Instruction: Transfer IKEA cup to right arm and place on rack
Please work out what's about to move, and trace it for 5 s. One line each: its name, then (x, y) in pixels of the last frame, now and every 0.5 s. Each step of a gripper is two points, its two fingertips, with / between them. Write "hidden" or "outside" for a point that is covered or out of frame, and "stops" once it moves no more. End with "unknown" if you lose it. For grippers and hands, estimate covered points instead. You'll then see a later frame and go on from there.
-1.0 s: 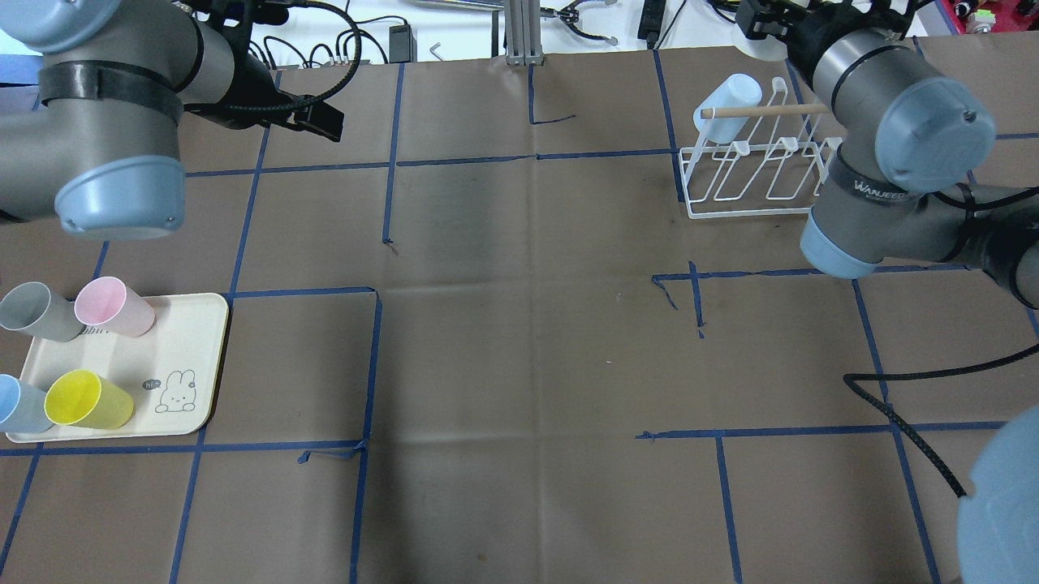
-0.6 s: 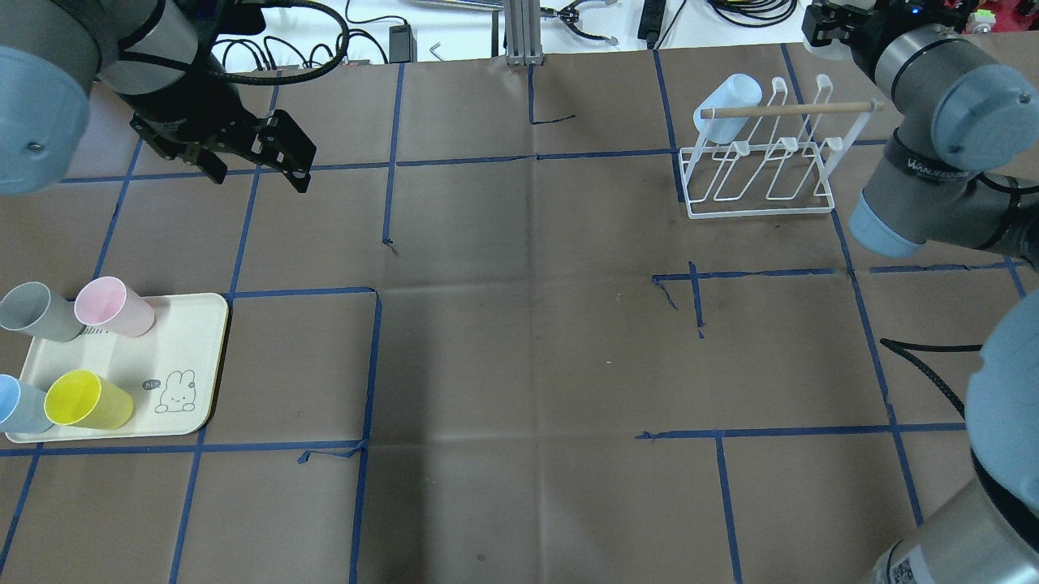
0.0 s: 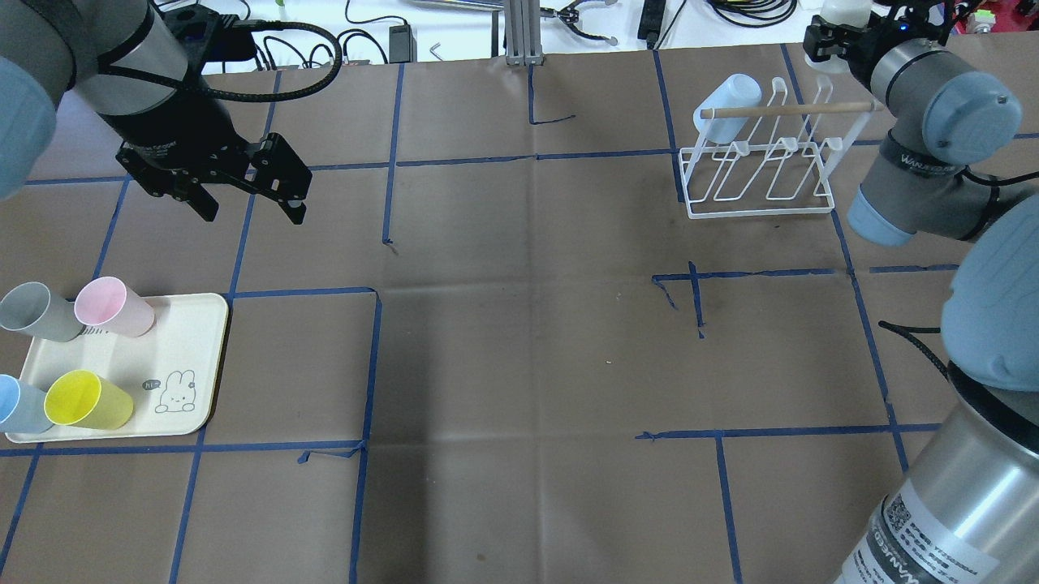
white cup: (838, 34) (832, 44) (828, 56) (817, 105) (817, 103) (817, 102) (817, 102) (817, 102) (817, 102) hidden hidden
robot's left gripper: (218, 215)/(298, 217) (218, 214)/(300, 208) (221, 213)/(302, 204) (223, 212)/(304, 204) (223, 210)/(304, 202) (223, 209)/(304, 200) (223, 208)/(304, 198) (223, 207)/(304, 197) (223, 207)/(305, 198) (236, 205)/(317, 198) (236, 199)/(317, 193)
robot's right gripper: (818, 20)/(864, 16) (810, 39)/(855, 35) (806, 49)/(852, 46) (803, 48)/(865, 45) (816, 20)/(882, 17) (808, 15)/(877, 15) (756, 46)/(825, 47) (711, 100)/(786, 101) (710, 149)/(790, 153) (681, 191)/(764, 194) (678, 190)/(760, 192)

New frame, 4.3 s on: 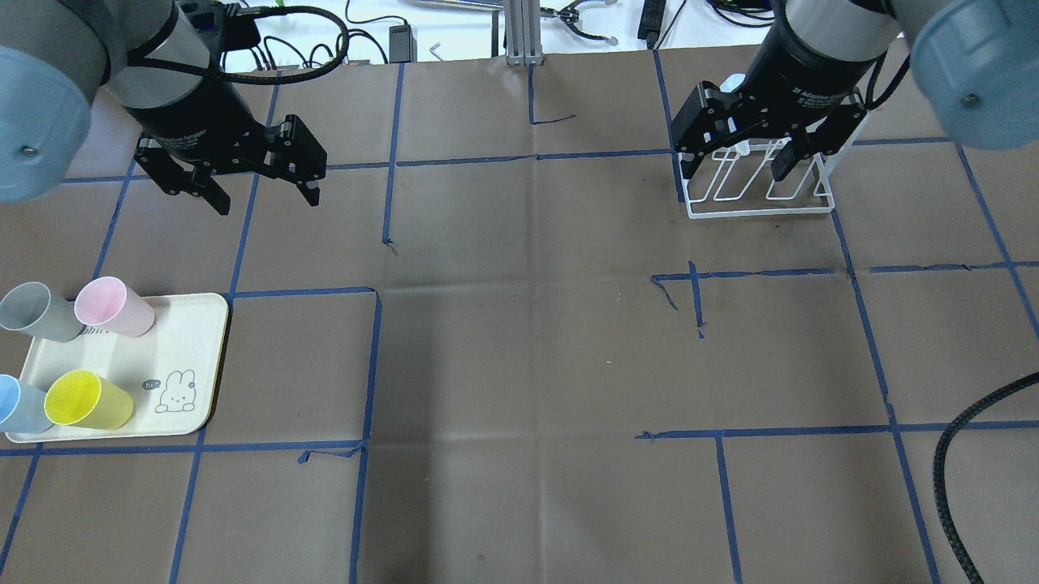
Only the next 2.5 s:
robot's right gripper: (688, 172)/(770, 175) (678, 200)/(761, 203) (679, 185)/(762, 187) (683, 190)/(767, 192) stops

